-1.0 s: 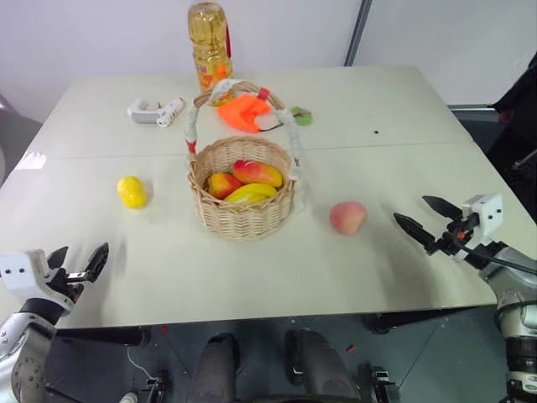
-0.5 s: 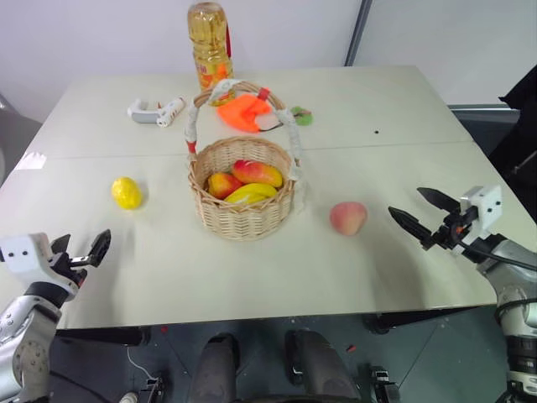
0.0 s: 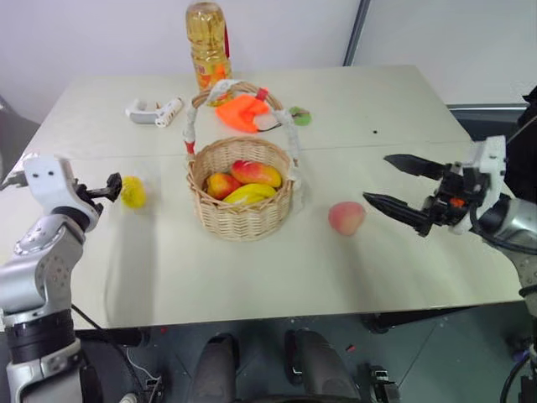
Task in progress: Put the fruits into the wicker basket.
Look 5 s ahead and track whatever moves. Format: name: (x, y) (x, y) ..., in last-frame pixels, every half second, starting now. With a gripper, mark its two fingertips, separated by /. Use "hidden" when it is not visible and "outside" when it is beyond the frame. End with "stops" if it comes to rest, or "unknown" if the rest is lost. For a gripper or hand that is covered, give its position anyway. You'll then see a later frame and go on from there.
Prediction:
yellow lemon: (132, 192) (132, 192) (119, 185) (227, 160) (243, 171) (235, 172) (232, 174) (236, 171) (236, 171) (236, 171) (286, 139)
pink peach: (348, 217) (348, 217) (348, 217) (348, 217) (348, 217) (348, 217) (335, 208) (250, 167) (271, 178) (273, 181) (326, 153)
wicker basket: (244, 176) (244, 176) (244, 176) (244, 176) (244, 176) (244, 176) (244, 176) (244, 176) (244, 176) (244, 176) (303, 141)
long red-yellow mango: (257, 174) (257, 174) (257, 174) (257, 174) (257, 174) (257, 174) (257, 174) (257, 174) (257, 174) (257, 174) (312, 145)
red-orange mango: (224, 186) (224, 186) (224, 186) (224, 186) (224, 186) (220, 186) (220, 186) (220, 186) (220, 186) (220, 186) (273, 152)
yellow bananas: (250, 196) (250, 196) (250, 196) (250, 196) (250, 196) (250, 196) (250, 196) (250, 196) (250, 196) (250, 196) (301, 164)
left gripper: (2, 186)/(117, 174) (90, 185)/(147, 184) (94, 183)/(131, 183) (223, 148)/(240, 170) (239, 154)/(261, 190) (252, 191)/(268, 231) (206, 186)/(224, 218) (189, 191)/(212, 220) (201, 186)/(225, 216) (215, 184)/(237, 215) (218, 185)/(241, 215)
right gripper: (383, 158)/(362, 194) (336, 171)/(321, 215) (321, 170)/(306, 217) (339, 165)/(324, 205) (351, 194)/(331, 227) (352, 207)/(338, 229) (340, 197)/(325, 223) (254, 157)/(236, 181) (276, 155)/(252, 194) (305, 149)/(279, 161) (362, 127)/(348, 127)

